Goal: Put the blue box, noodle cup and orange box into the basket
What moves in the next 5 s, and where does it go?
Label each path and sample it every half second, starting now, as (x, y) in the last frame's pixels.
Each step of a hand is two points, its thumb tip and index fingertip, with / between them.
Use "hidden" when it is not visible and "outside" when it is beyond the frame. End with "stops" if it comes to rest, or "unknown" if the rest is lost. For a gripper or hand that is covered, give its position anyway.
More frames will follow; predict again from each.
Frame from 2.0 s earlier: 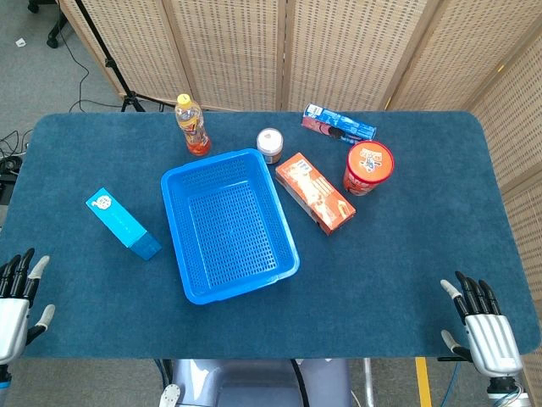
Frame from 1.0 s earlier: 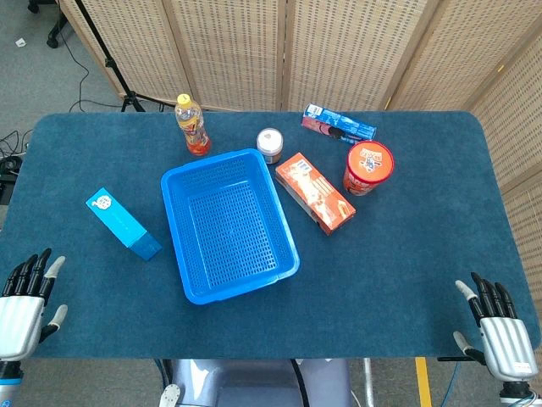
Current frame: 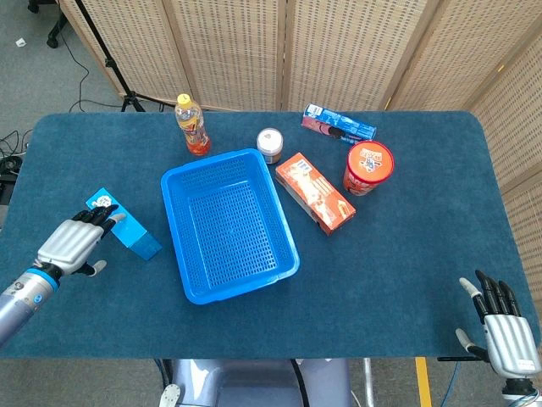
light blue box: (124, 225) (125, 224) (127, 224) (130, 224) (140, 213) (175, 212) (188, 232) (196, 237) (193, 239) stops
blue plastic basket: (229, 226) (229, 226) (229, 226) (229, 226) (231, 225) (231, 225) (220, 225) (212, 225) stops
left robot hand: (103, 263)/(124, 215) (106, 240)/(127, 195) (112, 236)/(130, 197) (113, 230)/(125, 197) (120, 217)/(133, 185) (150, 217)/(167, 184) (163, 236)/(182, 206) (157, 246)/(177, 209) (133, 253)/(148, 205) (98, 281)/(97, 229) (85, 298)/(77, 247)
right robot hand: (458, 331)/(462, 280) (460, 329)/(464, 279) (462, 329)/(465, 278) (462, 328)/(466, 277) (462, 328)/(466, 277) (463, 327)/(467, 276) (464, 326)/(470, 275) (463, 326)/(469, 275) (464, 326)/(471, 275) (461, 326)/(467, 276) (444, 313)/(446, 262)

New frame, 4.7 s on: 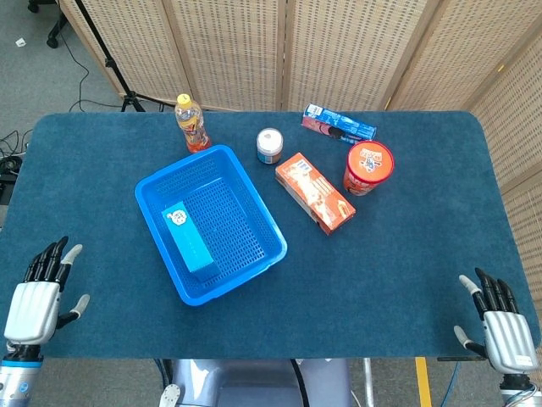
left robot hand: (87, 297)/(80, 246) (83, 298)/(74, 248) (81, 298)/(71, 248) (80, 298)/(69, 248) (85, 300)/(78, 251) (91, 302)/(86, 254) (97, 306)/(95, 259) (100, 308)/(99, 259) (102, 308)/(100, 259) (104, 309)/(101, 259) (107, 313)/(104, 261)
right robot hand: (456, 327)/(461, 276) (436, 304)/(436, 252) (405, 262)/(405, 214) (371, 215)/(372, 173) (368, 193)/(367, 149) (365, 185)/(359, 137) (366, 184)/(359, 136) (368, 185)/(361, 136) (371, 190)/(364, 140) (375, 192)/(368, 140) (373, 201)/(365, 141)

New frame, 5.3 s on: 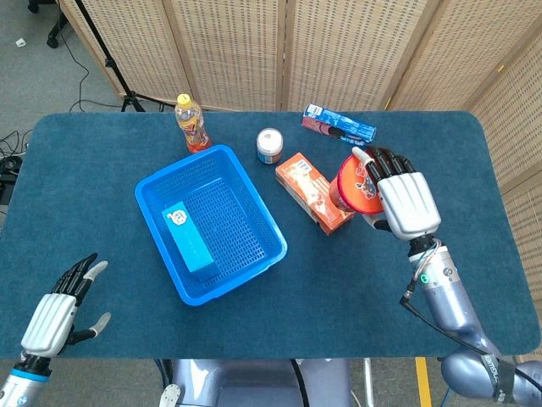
red noodle cup: (361, 183) (328, 230) (293, 242) (268, 248) (246, 240) (238, 253) stops
left robot hand: (108, 315)/(106, 263) (110, 319)/(108, 266) (112, 319)/(111, 266) (109, 316)/(108, 264) (110, 316)/(108, 264) (110, 315)/(108, 263) (110, 315)/(109, 265) (111, 314)/(111, 264) (112, 313)/(113, 264) (116, 316)/(117, 267) (119, 318)/(121, 269)
right robot hand: (364, 215)/(354, 149) (333, 261)/(317, 196) (302, 272)/(281, 209) (276, 277)/(253, 216) (277, 269)/(257, 223) (289, 265)/(270, 223) (343, 274)/(331, 230) (354, 246)/(342, 204) (353, 224)/(342, 186) (350, 223)/(337, 181) (349, 234)/(335, 183)

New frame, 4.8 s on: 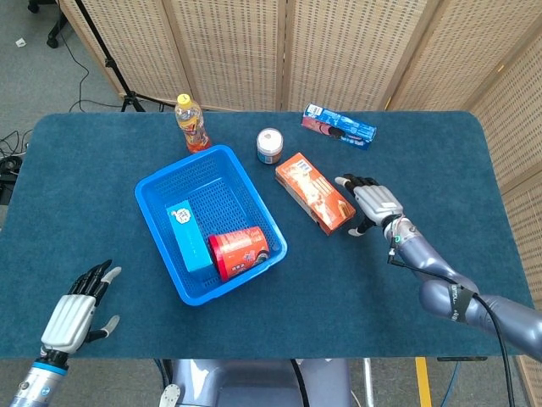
orange box: (315, 193) (315, 193) (314, 195) (322, 210) (325, 216) (325, 217) (325, 217) (324, 213) (330, 224) (339, 233) (342, 236)
left robot hand: (118, 317)/(119, 269) (120, 319)/(124, 270) (123, 320)/(127, 271) (124, 321)/(128, 272) (124, 321)/(129, 272) (124, 321)/(127, 272) (124, 320)/(127, 271) (124, 320)/(128, 271) (125, 322)/(129, 272) stops
right robot hand: (350, 231)/(336, 180) (347, 237)/(334, 187) (346, 247)/(329, 198) (355, 264)/(336, 217) (372, 280)/(352, 231) (363, 275)/(342, 226) (349, 266)/(329, 220) (343, 255)/(325, 209) (350, 269)/(332, 222) (370, 286)/(354, 236) (377, 276)/(368, 223)

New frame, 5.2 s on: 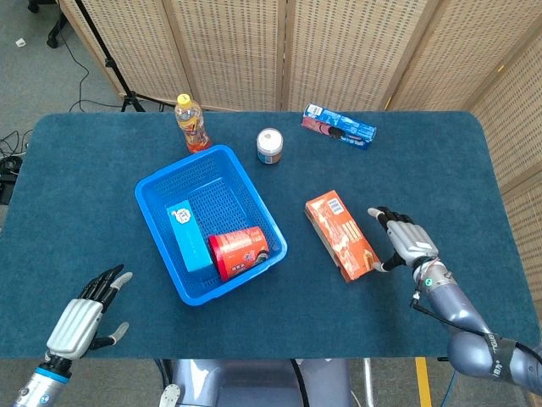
orange box: (342, 236) (342, 236) (342, 236) (341, 235) (340, 229) (344, 226) (349, 219) (336, 213) (299, 215) (266, 221) (224, 235)
right robot hand: (374, 265)/(369, 211) (362, 263)/(363, 212) (346, 262)/(354, 212) (336, 263)/(351, 214) (336, 256)/(352, 209) (340, 252)/(357, 207) (345, 245)/(365, 199) (331, 243)/(352, 191) (296, 250)/(312, 189) (267, 255)/(279, 192) (228, 270)/(235, 206)

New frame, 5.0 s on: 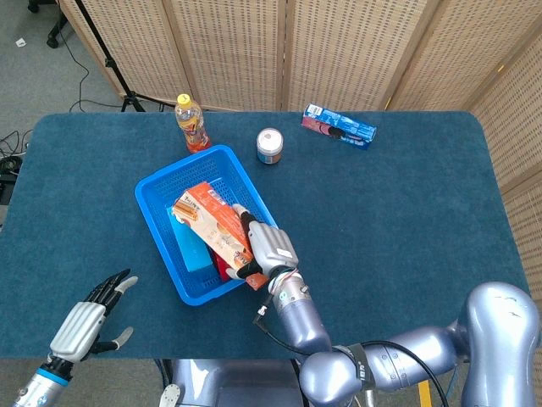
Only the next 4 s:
orange box: (224, 235) (205, 246) (204, 242) (208, 248) (219, 243) (226, 239) stops
left robot hand: (131, 329)/(136, 278) (130, 328)/(135, 277) (130, 327)/(135, 276) (131, 327)/(135, 277) (131, 328)/(136, 277) (130, 329)/(135, 277) (128, 330)/(132, 278) (118, 338)/(122, 287) (85, 329)/(81, 278)
right robot hand: (228, 270)/(235, 206) (211, 278)/(212, 218) (209, 270)/(212, 211) (209, 263)/(212, 198) (219, 258)/(222, 191) (251, 260)/(253, 190) (303, 277)/(298, 203) (387, 321)/(391, 251) (429, 343)/(435, 280)

